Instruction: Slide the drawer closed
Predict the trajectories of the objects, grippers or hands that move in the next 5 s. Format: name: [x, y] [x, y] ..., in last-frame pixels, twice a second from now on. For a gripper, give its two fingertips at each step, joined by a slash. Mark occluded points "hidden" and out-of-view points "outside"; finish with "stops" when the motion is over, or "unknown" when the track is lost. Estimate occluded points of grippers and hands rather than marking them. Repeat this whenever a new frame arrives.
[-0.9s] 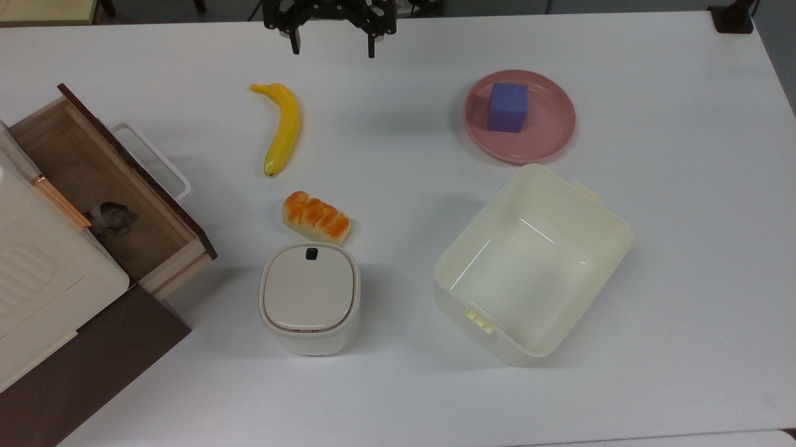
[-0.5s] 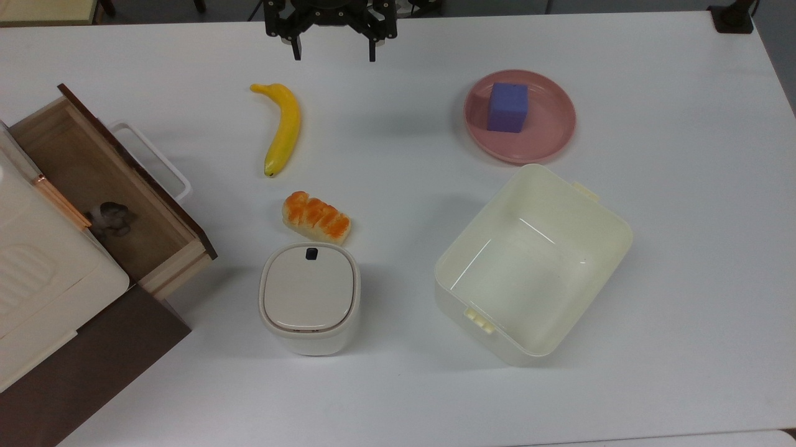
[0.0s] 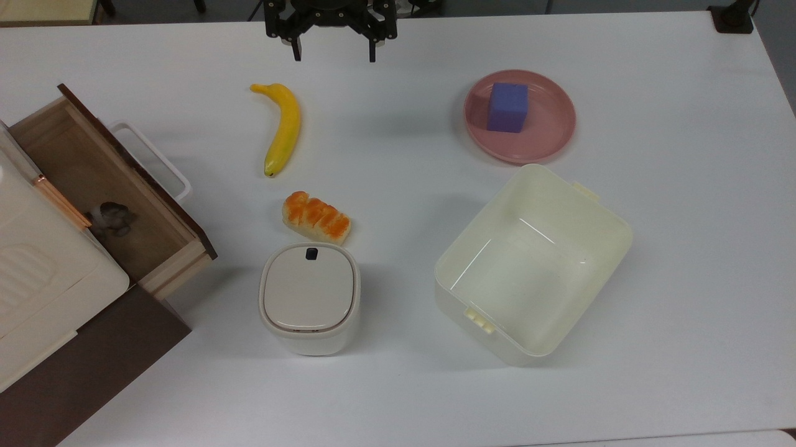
brown wooden drawer with white handle: [107, 196] [107, 196] [107, 196] [107, 196] [107, 196] [77, 217] [48, 237] stops
gripper: [301, 56]/[369, 57] [311, 62]/[355, 62] [330, 69]/[330, 69] [251, 126]/[251, 126] [203, 169]/[204, 169] [146, 180]/[146, 181] [101, 197]/[101, 198] [134, 215]/[134, 216] [263, 150]/[285, 156] [292, 82]/[353, 93] [290, 53]/[359, 62]

